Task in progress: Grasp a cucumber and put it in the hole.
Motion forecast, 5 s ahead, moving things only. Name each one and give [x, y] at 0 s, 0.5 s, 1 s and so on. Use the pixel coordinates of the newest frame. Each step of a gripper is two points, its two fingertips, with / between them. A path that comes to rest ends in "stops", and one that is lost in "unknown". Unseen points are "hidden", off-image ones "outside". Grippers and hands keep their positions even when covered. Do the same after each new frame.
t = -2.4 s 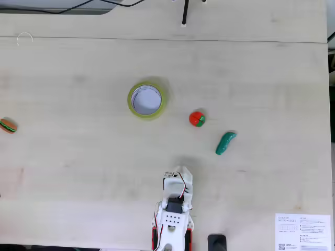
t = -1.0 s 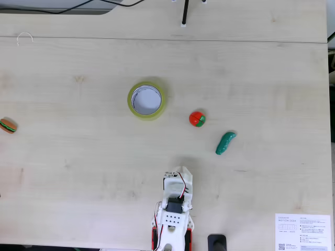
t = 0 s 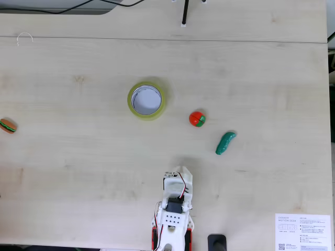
green toy cucumber: [226, 143] [226, 143] [226, 143] [226, 143] [226, 143] [226, 143] [226, 143] [226, 143] [226, 143] [228, 144] [232, 145]
gripper: [185, 171]/[184, 171] [186, 163]/[181, 163] [210, 146]/[194, 139] [242, 141]/[221, 124] [243, 155]/[223, 134] [241, 156]/[220, 138] [240, 149]/[216, 136] [241, 147]/[223, 137] [240, 150]/[227, 143] [238, 154]/[230, 149] [239, 153]/[235, 150]

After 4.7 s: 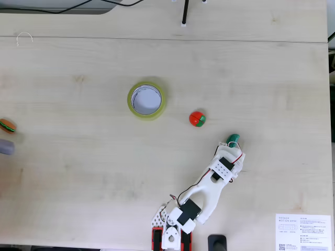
green toy cucumber: [229, 145] [234, 145] [234, 145] [232, 138] [223, 134] [218, 133] [216, 132] [217, 133] [217, 133] [218, 133] [218, 136]
gripper: [238, 154]/[231, 150] [240, 152]/[236, 150] [239, 153]/[236, 151] [240, 153]/[239, 152] [239, 152]/[232, 148] [235, 140]/[210, 130] [227, 140]/[203, 136] [227, 139]/[206, 136] [228, 137]/[212, 134] [225, 142]/[219, 140] [223, 145]/[218, 143]

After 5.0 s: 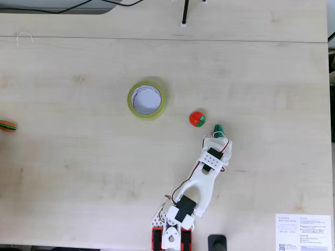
green toy cucumber: [218, 136] [219, 138] [204, 126] [187, 116] [164, 109] [158, 100] [148, 95] [147, 100] stops
gripper: [223, 145]/[218, 143] [224, 145]/[219, 143] [217, 138]/[211, 137] [191, 120]/[185, 120] [167, 113]/[162, 114] [161, 101]/[156, 103] [150, 98]/[145, 100] [149, 97]/[125, 106] [152, 95]/[126, 104] [189, 123]/[169, 123] [193, 156]/[186, 154]

